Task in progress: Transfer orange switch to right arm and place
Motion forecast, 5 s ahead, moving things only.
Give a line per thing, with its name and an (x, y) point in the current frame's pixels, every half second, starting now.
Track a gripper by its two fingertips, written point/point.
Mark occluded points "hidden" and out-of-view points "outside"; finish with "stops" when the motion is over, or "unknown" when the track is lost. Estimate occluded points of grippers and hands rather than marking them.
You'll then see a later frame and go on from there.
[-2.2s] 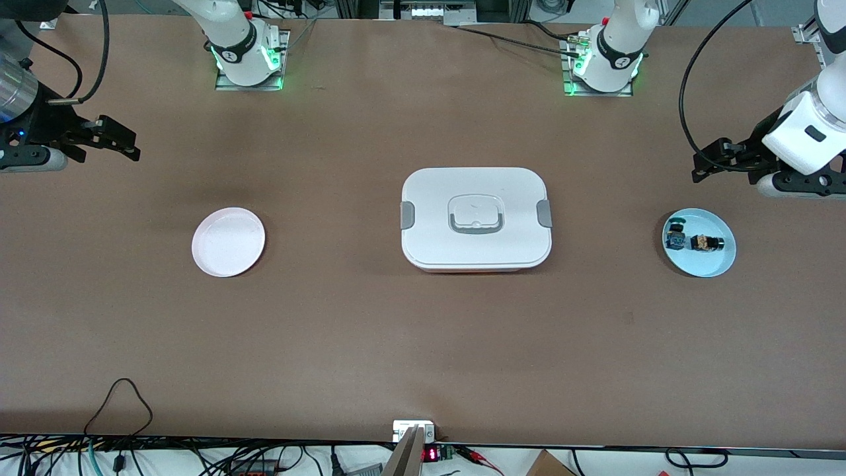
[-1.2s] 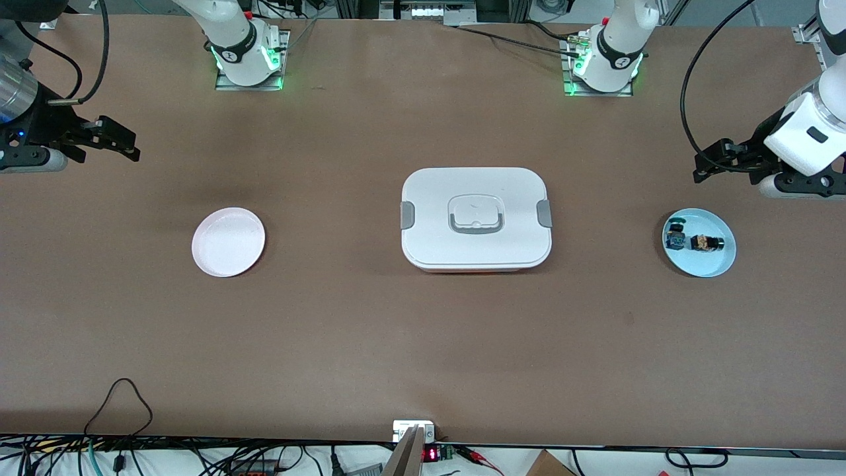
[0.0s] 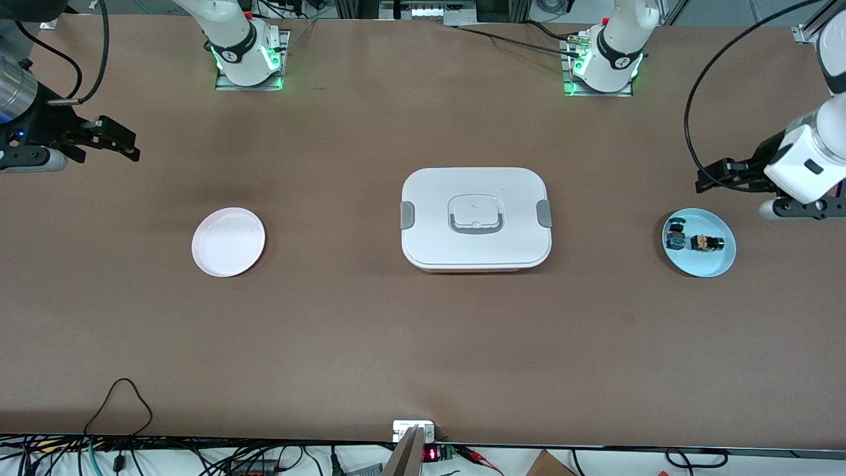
orange and black switch: (707, 243) (707, 243) (707, 243) (707, 243) (707, 243) (707, 243) (707, 243) (707, 243) (714, 243) (714, 241) (672, 228)
robot's left gripper: (699, 188)/(747, 188) (724, 216)/(770, 211) (722, 246)/(762, 247) (712, 245)/(747, 248) (700, 244)/(733, 247) (694, 241)/(727, 244) (694, 243)/(726, 246) (695, 242)/(720, 245) (698, 244)/(724, 247) (710, 246)/(739, 254) (671, 216)/(689, 232)

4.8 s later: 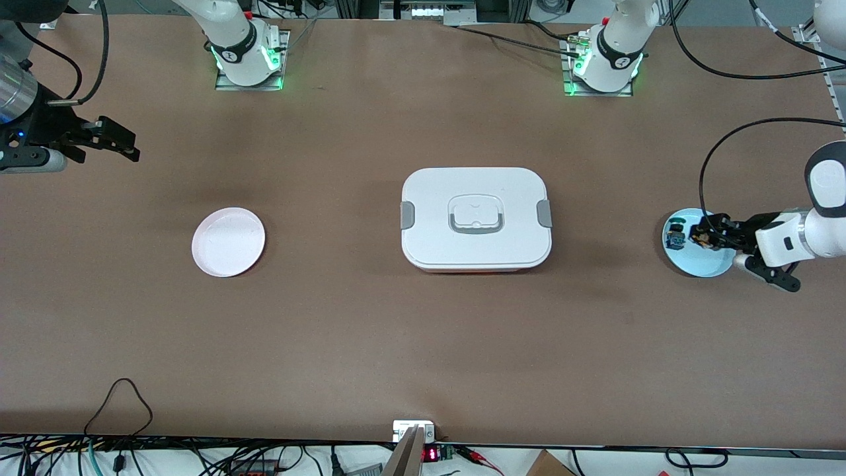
orange and black switch: (701, 235) (630, 217) (555, 186) (482, 172) (437, 169) (427, 168) stops
robot's left gripper: (693, 231)/(716, 243) (628, 203)/(637, 228) (554, 167)/(546, 203) (488, 150)/(478, 190) (428, 148)/(423, 185) stops
robot's right gripper: (85, 158)/(135, 157) (91, 162)/(140, 161) (105, 172)/(153, 170) (117, 177)/(164, 174) (164, 176)/(201, 170) (224, 163)/(242, 148) (269, 171)/(272, 159) (328, 173)/(328, 161) (366, 182)/(366, 171) (393, 176)/(398, 163) (412, 181)/(416, 170)

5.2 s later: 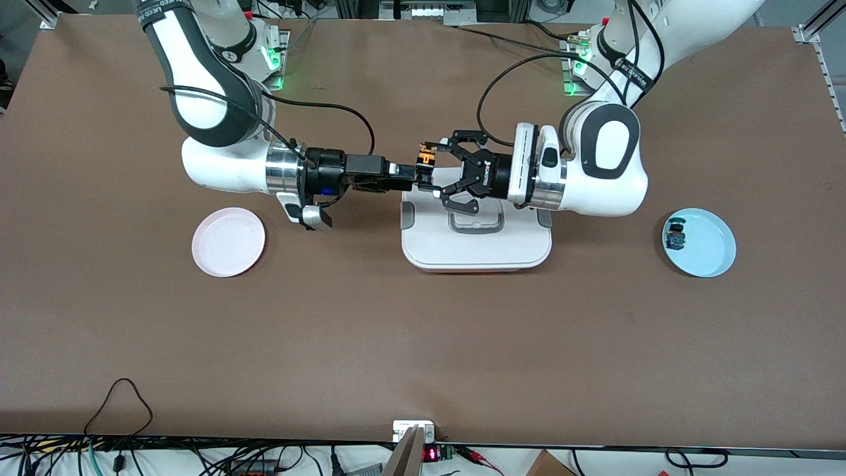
orange and black switch: (424, 167) (424, 167) (424, 167) (424, 167) (424, 166) (422, 166) (399, 167) (337, 171) (292, 181) (257, 193) hidden
robot's left gripper: (424, 148)/(419, 185) (424, 148)/(419, 185) (424, 148)/(418, 184) (424, 148)/(418, 185) (428, 144)/(421, 190) (436, 148)/(429, 196) (494, 145)/(480, 194) (515, 148)/(506, 197) (543, 145)/(553, 188) (568, 147)/(599, 181) (645, 172)/(693, 190)
robot's right gripper: (412, 185)/(415, 173) (429, 173)/(433, 160) (431, 173)/(435, 161) (435, 174)/(437, 166) (435, 173)/(438, 165) (433, 174)/(436, 166) (411, 177)/(413, 169) (342, 179)/(342, 170) (298, 184)/(303, 174) (257, 196)/(267, 185) (222, 208)/(233, 194)

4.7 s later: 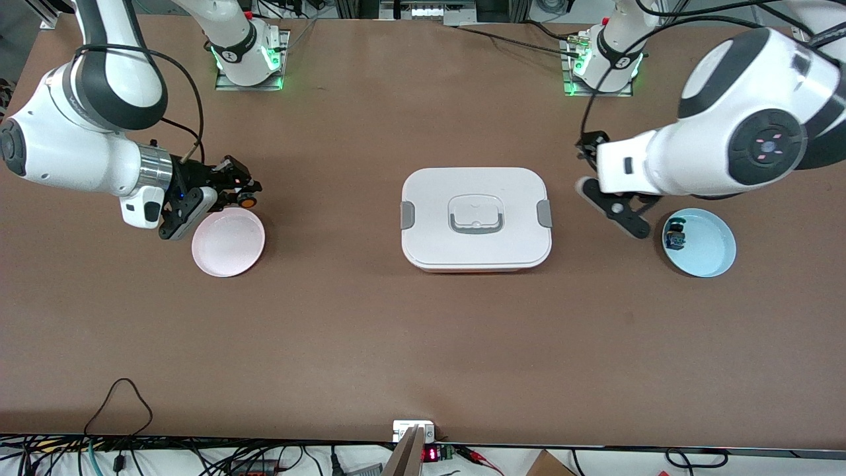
orange and black switch: (246, 197) hidden hidden hidden hidden hidden hidden hidden (229, 237) stops
robot's left gripper: (584, 155)/(620, 185) (668, 167)/(720, 180) (705, 164)/(761, 166) (687, 162)/(740, 164) (688, 161)/(741, 163) (690, 158)/(743, 159) stops
robot's right gripper: (245, 200)/(256, 188) (212, 211)/(223, 196) (203, 229)/(211, 214) (216, 238)/(221, 223) (220, 241)/(224, 226) (226, 244)/(229, 230) (220, 254)/(227, 223) (183, 265)/(197, 228) (151, 253)/(180, 215) (156, 206)/(199, 193) (99, 191)/(147, 189)

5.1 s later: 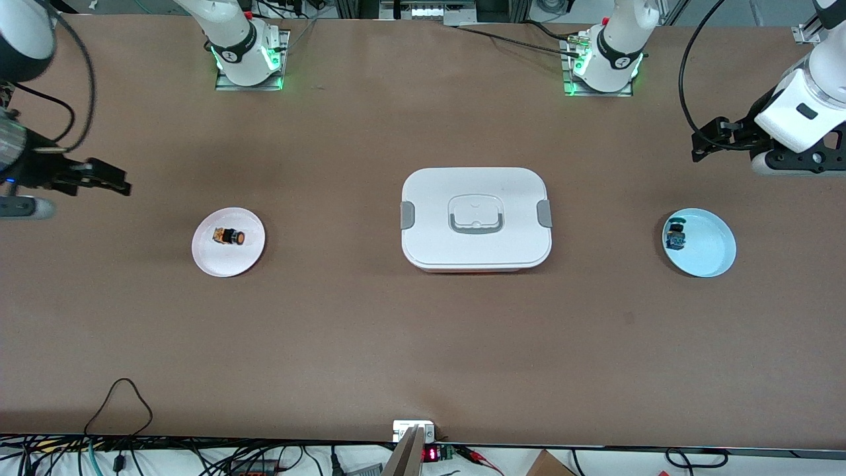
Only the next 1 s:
robot's right gripper: (81, 190)/(130, 190) (56, 174)/(106, 179) (51, 146)/(103, 150)

